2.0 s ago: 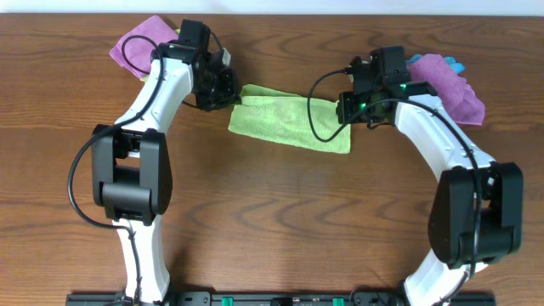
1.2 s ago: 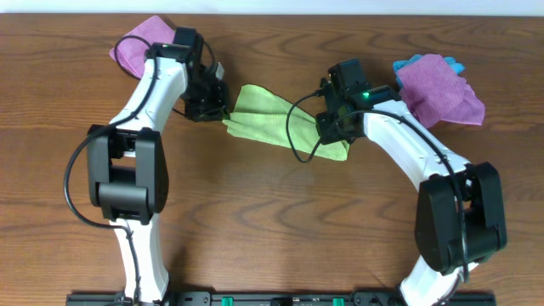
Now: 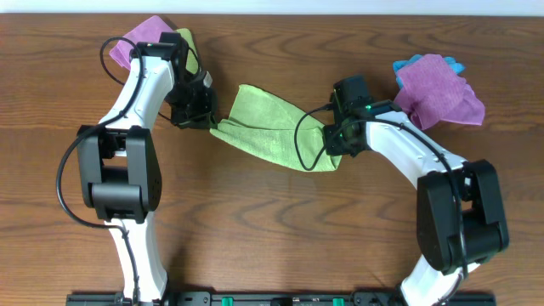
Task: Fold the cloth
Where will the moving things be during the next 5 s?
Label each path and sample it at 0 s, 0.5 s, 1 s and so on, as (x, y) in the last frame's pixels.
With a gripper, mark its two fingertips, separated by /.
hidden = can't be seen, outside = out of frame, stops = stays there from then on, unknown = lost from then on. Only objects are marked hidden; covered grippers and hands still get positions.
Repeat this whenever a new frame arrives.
green cloth: (277, 131) (275, 132) (275, 132) (275, 130) (281, 123) (288, 116) (288, 116) (288, 116) (288, 116) (289, 111) (290, 104)
robot's left gripper: (215, 127)/(216, 127) (212, 131)/(212, 131) (212, 131)/(212, 131) (212, 131)/(212, 131) (214, 130)/(215, 130) (220, 130)/(220, 130) (228, 131)/(228, 131) (228, 129)/(229, 129) (228, 128)/(229, 127) (232, 105)/(233, 105) (236, 72)/(236, 72)
robot's right gripper: (330, 146)/(338, 145) (323, 147)/(334, 149) (319, 144)/(329, 148) (324, 136)/(324, 136) (348, 113)/(348, 113) (357, 90)/(375, 103) (333, 103)/(351, 108) (318, 114)/(335, 114) (319, 121)/(319, 121) (331, 112)/(331, 112) (349, 103)/(349, 103)

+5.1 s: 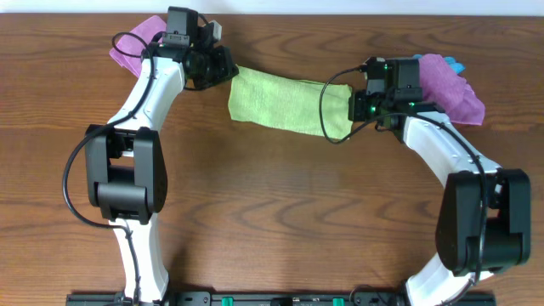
robot's left gripper: (236, 70)/(236, 70) (242, 65)/(242, 64) (243, 67)/(244, 66) (226, 74)/(253, 64) (247, 66)/(247, 66) (263, 84)/(264, 84) (257, 87)/(258, 87) (255, 92)/(256, 92) (255, 94)/(255, 94) (254, 97)/(254, 97) (253, 100)/(254, 100)
robot's right gripper: (350, 99)/(350, 99) (352, 95)/(352, 95) (353, 97)/(353, 97) (343, 98)/(370, 98) (342, 99)/(368, 107) (343, 99)/(367, 112) (340, 104)/(365, 117) (340, 105)/(363, 119) (334, 105)/(356, 116) (328, 109)/(329, 109) (331, 94)/(331, 94)

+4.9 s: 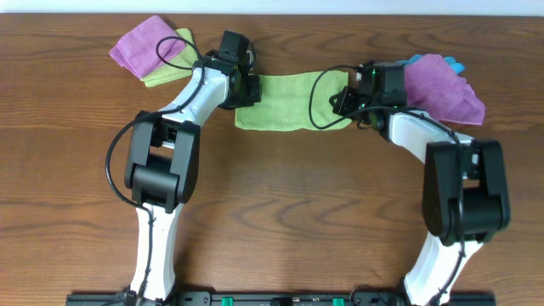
green cloth: (292, 102) (289, 99) (282, 97) (277, 98) (273, 98) (270, 99) (267, 99) (264, 99) (263, 99) (257, 99) (256, 99)
robot's left gripper: (253, 100)/(254, 100) (253, 100)/(254, 100) (253, 100)/(254, 100) (253, 99)/(254, 99) (246, 86)/(247, 86) (225, 64)/(226, 64) (221, 63)/(222, 63) (221, 63)/(222, 63) (214, 61)/(214, 61) (208, 56)/(209, 56) (197, 54)/(198, 54)
robot's right gripper: (332, 97)/(332, 97) (321, 88)/(321, 88) (303, 86)/(303, 86) (298, 91)/(298, 91) (289, 85)/(289, 85) (274, 90)/(274, 90) (272, 91)/(272, 91) (268, 91)/(268, 91) (260, 93)/(270, 93) (239, 87)/(251, 86) (247, 111)/(265, 104)

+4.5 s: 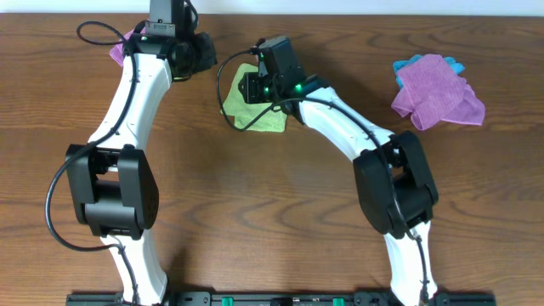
green cloth: (257, 99) (256, 99) (256, 99) (256, 99) (258, 99) (262, 101) (268, 103) stops
robot's left gripper: (208, 56)/(209, 56) (197, 54)/(198, 54) (192, 55)/(193, 54) (192, 56)/(193, 56) (192, 57)/(193, 57) (192, 57)/(193, 57) (192, 57)/(193, 57) (192, 57)/(193, 57) (189, 73)/(205, 66) (194, 90)/(221, 71) (215, 124)/(238, 102)
robot's right gripper: (239, 87)/(251, 86) (247, 111)/(265, 104) (255, 119)/(270, 103) (251, 119)/(265, 103) (260, 118)/(261, 116) (272, 115)/(272, 115) (280, 119)/(281, 116) (266, 125)/(285, 103) (274, 110)/(308, 86) (351, 116)/(395, 99) (376, 197)/(423, 185)

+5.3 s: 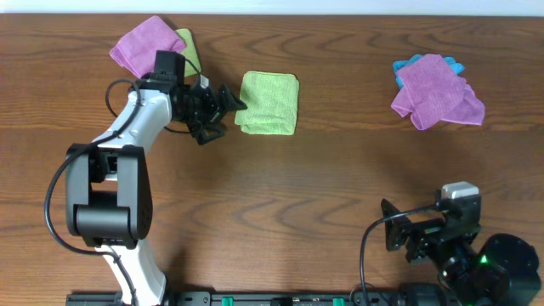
green cloth: (268, 103) (268, 103) (268, 103) (268, 103) (272, 99) (280, 94) (241, 36) (193, 19) (174, 17) (170, 31) (167, 40)
robot's left gripper: (225, 131)/(246, 107) (234, 133)/(253, 108) (236, 134)/(256, 109) (245, 132)/(266, 108) (262, 119)/(268, 113) (271, 105)/(272, 104) (239, 28)/(239, 28) (178, 4)/(179, 3) (168, 3)/(168, 3) (170, 33)/(170, 33) (161, 48)/(165, 44)

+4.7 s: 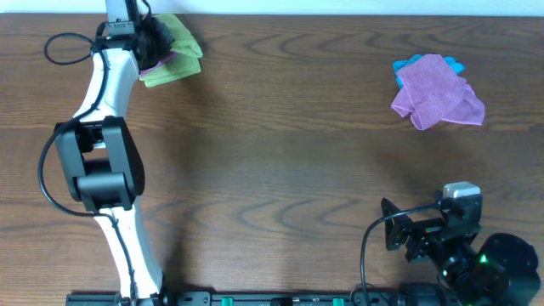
robot's left gripper: (165, 41)/(165, 41) (157, 53)/(169, 42) (141, 57)/(158, 40) (123, 40)/(138, 25) (147, 38)/(148, 37) (170, 61)/(170, 61) (167, 60)/(175, 53) (144, 57)/(177, 38) (147, 75)/(182, 57) (131, 125)/(174, 114) (134, 192)/(177, 185)

